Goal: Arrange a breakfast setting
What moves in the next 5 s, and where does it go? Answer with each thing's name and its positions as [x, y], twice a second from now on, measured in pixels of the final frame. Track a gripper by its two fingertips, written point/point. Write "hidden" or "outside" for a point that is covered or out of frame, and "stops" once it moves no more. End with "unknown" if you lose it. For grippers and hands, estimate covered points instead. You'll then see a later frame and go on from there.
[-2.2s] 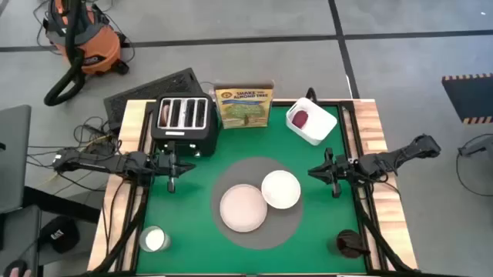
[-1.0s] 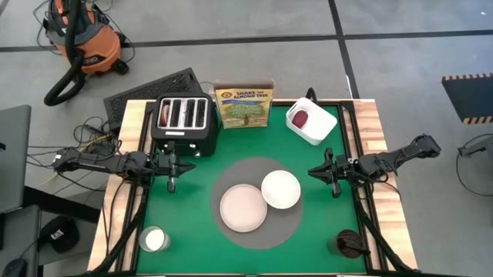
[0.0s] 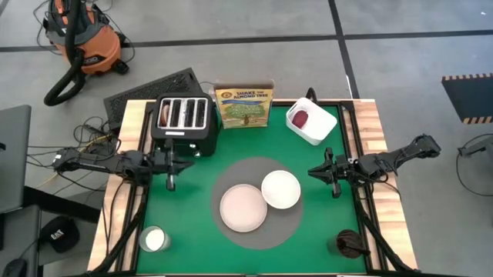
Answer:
yellow cereal box: [244, 105] [244, 105] [244, 105] [244, 105] [244, 105] [244, 105] [246, 104] [254, 103] [263, 103] [266, 106] [265, 113]
robot's left gripper: [195, 163]/[195, 163] [191, 147]/[191, 147] [203, 124]/[203, 124] [210, 103]/[210, 104] [202, 96]/[208, 105] [209, 95]/[215, 107] [220, 92]/[225, 104] [236, 99]/[240, 111] [246, 104]/[248, 112] [249, 110]/[249, 111] [244, 116]/[244, 116]
robot's right gripper: [309, 174]/[308, 172] [309, 174]/[308, 171] [309, 174]/[308, 171] [308, 173]/[308, 170] [308, 173]/[308, 170] [308, 173]/[308, 170] [308, 173]/[308, 170] [308, 173]/[308, 170] [308, 173]/[308, 170] [308, 173]/[308, 170] [309, 167]/[309, 161]

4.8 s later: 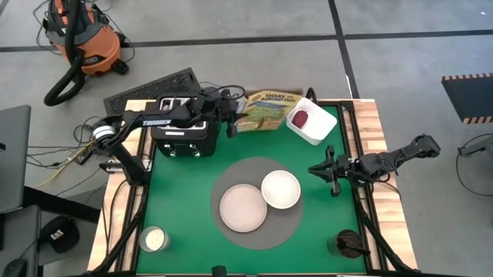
yellow cereal box: [267, 109] [263, 119] [265, 123] [267, 128] [268, 129] [269, 129] [277, 125] [290, 122] [292, 121] [293, 119] [289, 122]
robot's left gripper: [248, 114]/[248, 114] [241, 120]/[241, 120] [242, 130]/[242, 130] [244, 132]/[244, 133] [245, 133]/[245, 133] [245, 130]/[245, 131] [229, 128]/[230, 138] [231, 124]/[232, 134] [231, 124]/[233, 138] [233, 128]/[237, 149] [249, 131]/[250, 152]
robot's right gripper: [309, 171]/[309, 168] [307, 156]/[311, 144] [302, 150]/[305, 138] [296, 151]/[298, 137] [280, 147]/[282, 132] [276, 140]/[276, 140] [287, 134]/[287, 134] [298, 134]/[298, 133] [299, 133]/[299, 133] [301, 131]/[301, 130] [295, 133]/[295, 132]

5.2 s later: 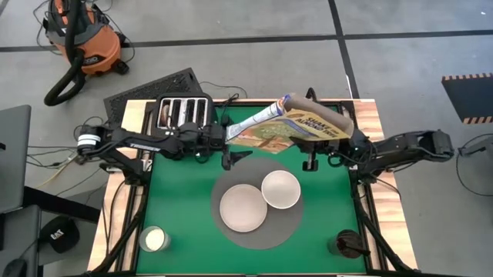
yellow cereal box: [287, 124] [283, 124] [280, 124] [275, 123] [267, 125] [247, 127] [240, 146] [239, 162] [243, 167] [247, 170] [250, 170]
robot's left gripper: [252, 129]/[253, 151] [251, 127]/[252, 147] [252, 132]/[252, 144] [249, 133]/[249, 142] [235, 133]/[235, 142] [216, 133]/[216, 141] [210, 154]/[209, 162] [207, 161]/[207, 168] [210, 165]/[209, 173] [214, 165]/[213, 173] [215, 163]/[214, 171]
robot's right gripper: [291, 136]/[291, 136] [285, 137]/[285, 137] [282, 138]/[282, 135] [286, 142]/[287, 129] [296, 148]/[294, 133] [306, 159]/[303, 145] [312, 182]/[306, 169] [315, 189]/[309, 176] stops

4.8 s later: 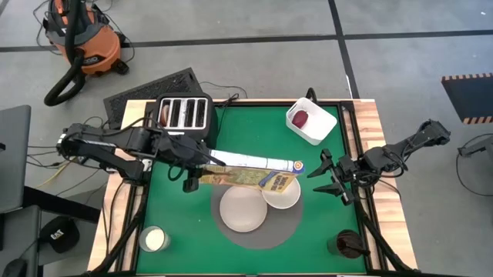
robot's right gripper: [315, 190]/[308, 177] [315, 189]/[308, 177] [314, 189]/[308, 177] [314, 190]/[308, 177] [314, 189]/[308, 177] [318, 187]/[311, 174] [325, 183]/[318, 170] stops

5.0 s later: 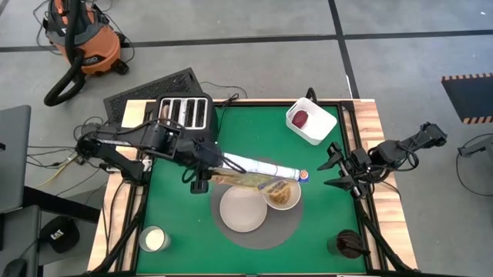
yellow cereal box: [253, 172] [253, 170] [252, 168] [250, 169] [247, 170] [245, 170] [244, 170] [241, 169] [239, 168] [239, 154] [241, 142]
robot's left gripper: [219, 164]/[219, 172] [219, 162]/[218, 170] [218, 161]/[218, 169] [215, 161]/[215, 170] [210, 164]/[210, 172] [212, 166]/[211, 174] [213, 166]/[213, 174] [217, 165]/[216, 173] [212, 167]/[211, 175] [211, 159]/[211, 167] [214, 151]/[214, 160]
robot's right gripper: [326, 183]/[318, 170] [325, 183]/[318, 170] [325, 182]/[318, 169] [325, 183]/[318, 170] [325, 183]/[318, 170] [324, 183]/[317, 170] [324, 183]/[317, 170] [324, 183]/[317, 170] [324, 183]/[317, 170] [325, 179]/[319, 166] [306, 174]/[303, 160]

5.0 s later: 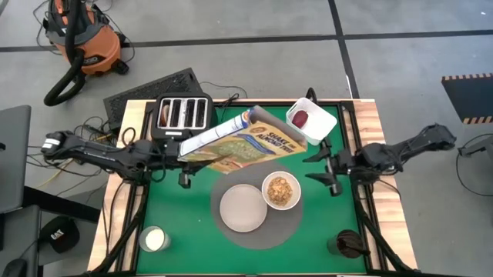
yellow cereal box: [241, 142] [249, 138] [251, 135] [251, 132] [251, 129] [253, 104] [256, 106] [248, 115] stops
robot's left gripper: [214, 151]/[214, 160] [222, 151]/[222, 159] [224, 149]/[224, 157] [225, 150]/[225, 159] [213, 144]/[215, 161] [197, 138]/[202, 152] [200, 139]/[205, 154] stops
robot's right gripper: [306, 174]/[303, 160] [292, 165]/[291, 146] [284, 157]/[285, 138] [281, 147]/[282, 146] [281, 135]/[281, 133] [271, 114]/[271, 113] [270, 110]/[271, 109] [262, 117]/[263, 116] [262, 120]/[264, 114] [264, 118]/[268, 106] [267, 117]/[271, 106]

